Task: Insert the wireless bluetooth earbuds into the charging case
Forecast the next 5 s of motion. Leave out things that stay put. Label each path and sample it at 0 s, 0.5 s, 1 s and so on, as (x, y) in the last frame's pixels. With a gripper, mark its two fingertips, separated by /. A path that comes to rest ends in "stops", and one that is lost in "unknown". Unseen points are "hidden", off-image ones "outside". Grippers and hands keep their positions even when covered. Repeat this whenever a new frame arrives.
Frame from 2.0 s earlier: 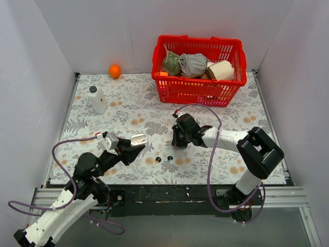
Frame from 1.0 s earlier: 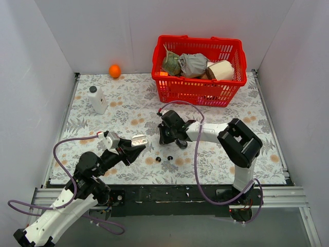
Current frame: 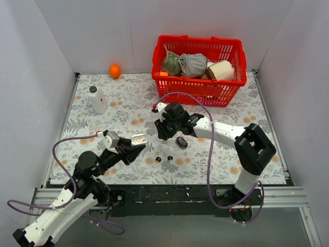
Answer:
robot's right gripper: (159, 137)/(162, 133) (164, 144)/(164, 144) (164, 145)/(164, 145) (162, 140)/(162, 140) (161, 137)/(163, 136) (162, 135)/(165, 133) (164, 136)/(167, 134) (165, 136)/(168, 135) (167, 137)/(170, 135) (170, 135)/(170, 135) (173, 136)/(173, 136)

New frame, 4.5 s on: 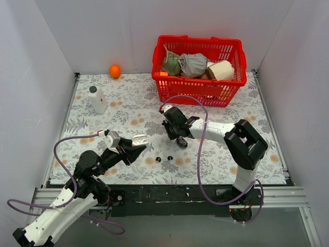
white charging case: (140, 140) (140, 140) (147, 139) (159, 143) (165, 150) (163, 152) (163, 153) (163, 154) (163, 153) (162, 151) (162, 149)
white earbud: hidden hidden (172, 136) (174, 148) (171, 157) (165, 155) (162, 155) hidden hidden hidden hidden
robot's left gripper: (143, 141)/(146, 145) (143, 141)/(146, 145) (146, 138)/(149, 143) (164, 145)/(164, 151) (168, 152)/(166, 158) (168, 155)/(166, 161) (167, 156)/(164, 162) (166, 157)/(164, 163) (166, 155)/(164, 161) (167, 152)/(165, 158) (167, 151)/(165, 157)
robot's right gripper: (170, 135)/(170, 135) (173, 136)/(173, 136) (166, 122)/(166, 122) (179, 148)/(179, 148) (175, 156)/(175, 156) (164, 154)/(164, 154) (162, 153)/(162, 153) (159, 147)/(159, 147) stops

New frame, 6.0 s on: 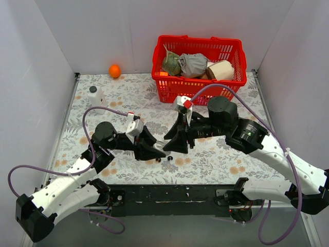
white charging case: (161, 147) (160, 144) (160, 143) (160, 141) (155, 132) hidden hidden (144, 115) hidden (144, 115) (144, 115)
robot's left gripper: (167, 150)/(166, 156) (164, 147)/(164, 153) (164, 144)/(164, 150) (164, 143)/(164, 149) (161, 128)/(164, 131) (148, 121)/(151, 120) (147, 115)/(151, 114) (137, 117)/(148, 114) (143, 117)/(159, 110) (142, 138)/(159, 131) (157, 135)/(175, 136)
robot's right gripper: (163, 147)/(164, 137) (171, 122)/(171, 122) (165, 132)/(165, 132) (162, 138)/(162, 138) (182, 124)/(185, 123) (181, 141)/(184, 139) (181, 140)/(183, 139) (182, 139)/(185, 137) (187, 142)/(196, 139) (197, 134)/(206, 131) (197, 136)/(207, 134)

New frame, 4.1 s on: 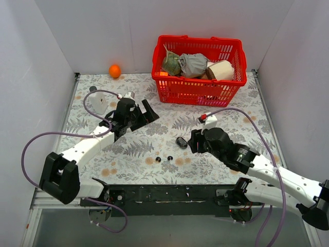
robot's left gripper: (144, 124)/(159, 116) (137, 143)/(153, 136) (165, 136)/(182, 140) (168, 141)/(184, 149) (172, 138)/(187, 147) (173, 139)/(186, 150) (174, 140)/(186, 150) (176, 141)/(185, 149) (173, 138)/(187, 149) (176, 140)/(187, 148) (172, 141)/(182, 149)
robot's right gripper: (188, 141)/(198, 138) (197, 134)/(207, 132) (197, 137)/(207, 134) (199, 135)/(209, 132) (199, 135)/(209, 132) (200, 135)/(210, 132) (200, 135)/(210, 132) (200, 135)/(210, 132) (200, 136)/(209, 132) (200, 136)/(209, 133) (200, 131)/(210, 128)

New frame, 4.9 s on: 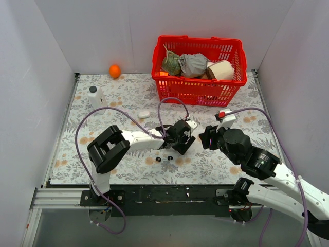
black charging case: hidden (162, 143) (160, 147) (159, 147) (159, 147) (159, 145) (159, 144) (159, 144) (159, 143) (161, 141) (168, 138)
robot's left gripper: (174, 141)/(184, 149) (159, 138)/(168, 149) (158, 140)/(165, 154) (158, 140)/(165, 154) (157, 139)/(165, 153) (155, 139)/(164, 152) (155, 138)/(164, 152) (155, 137)/(163, 151) (155, 137)/(164, 151) (154, 134)/(166, 152) (160, 139)/(168, 159)
robot's right gripper: (200, 134)/(209, 131) (181, 121)/(193, 115) (160, 141)/(170, 130) (158, 145)/(167, 135) (158, 145)/(168, 136) (160, 143)/(170, 134) (159, 143)/(168, 134) (161, 139)/(166, 135) (161, 141)/(163, 139) (164, 137)/(164, 137) (171, 132)/(171, 132)

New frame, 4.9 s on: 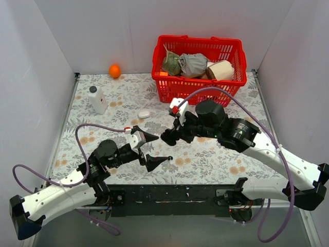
black charging case: (169, 137) (166, 144) (164, 148) (163, 149) (162, 148) (161, 147) (161, 146) (159, 145) (148, 143) (145, 144) (143, 144)
robot's left gripper: (159, 137)/(168, 157) (162, 142)/(165, 158) (164, 145)/(165, 156) (164, 145)/(165, 157) (164, 145)/(165, 157) (164, 146)/(165, 156) (165, 148)/(165, 152) (163, 148)/(164, 153) (151, 144)/(153, 149) (148, 145)/(151, 149) (146, 146)/(149, 150)
robot's right gripper: (171, 132)/(171, 132) (167, 139)/(167, 139) (164, 142)/(164, 142) (164, 143)/(164, 143) (163, 142)/(163, 142) (161, 140)/(161, 140) (161, 141)/(161, 141) (158, 143)/(164, 126) (179, 147)/(182, 144) (175, 158)/(180, 153) (163, 158)/(166, 155)

